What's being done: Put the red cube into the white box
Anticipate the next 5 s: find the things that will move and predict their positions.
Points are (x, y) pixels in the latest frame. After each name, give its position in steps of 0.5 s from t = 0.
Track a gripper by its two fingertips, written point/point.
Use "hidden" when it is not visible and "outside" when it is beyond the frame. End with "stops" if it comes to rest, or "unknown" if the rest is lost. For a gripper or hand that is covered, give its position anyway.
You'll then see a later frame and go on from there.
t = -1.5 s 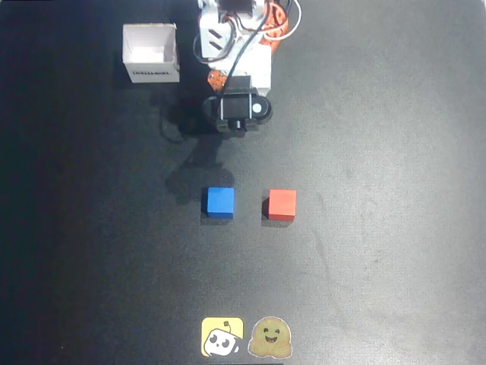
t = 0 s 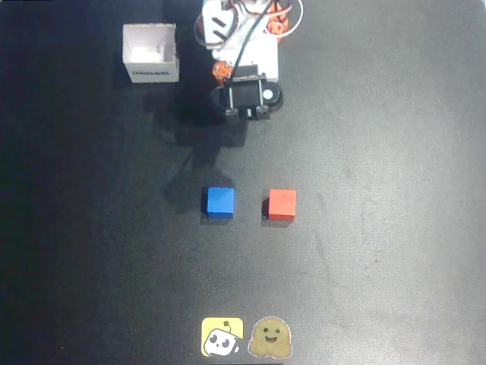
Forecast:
red cube: (282, 205) (282, 205) (282, 205) (283, 205) (286, 206) (287, 206) (252, 177) (158, 90) (142, 48) (136, 30) (140, 42)
orange and white gripper: (247, 116)/(254, 116) (251, 148)/(274, 147) (254, 180)/(295, 178) (261, 201)/(303, 198) (270, 209)/(302, 205) (274, 212)/(301, 208) (236, 184)/(267, 189) (139, 84)/(166, 103) (125, 42)/(147, 60) (121, 23)/(140, 42) (113, 18)/(141, 44)

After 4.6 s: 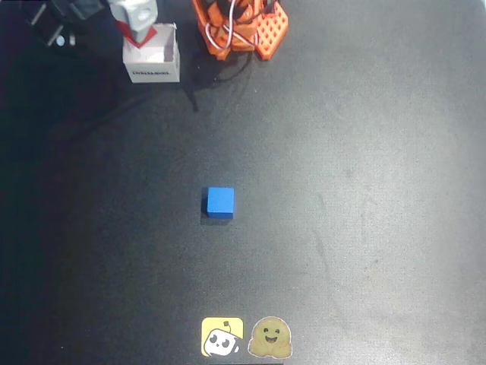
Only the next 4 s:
red cube: (137, 30) (141, 45) (146, 56) hidden (145, 55) stops
orange and white gripper: (121, 23)/(140, 42) (111, 17)/(141, 44) (118, 35)/(147, 60) (175, 118)/(182, 121) (243, 138)/(250, 138) (248, 138)/(254, 138) (248, 149)/(254, 150) (248, 136)/(254, 137) (248, 130)/(254, 130)

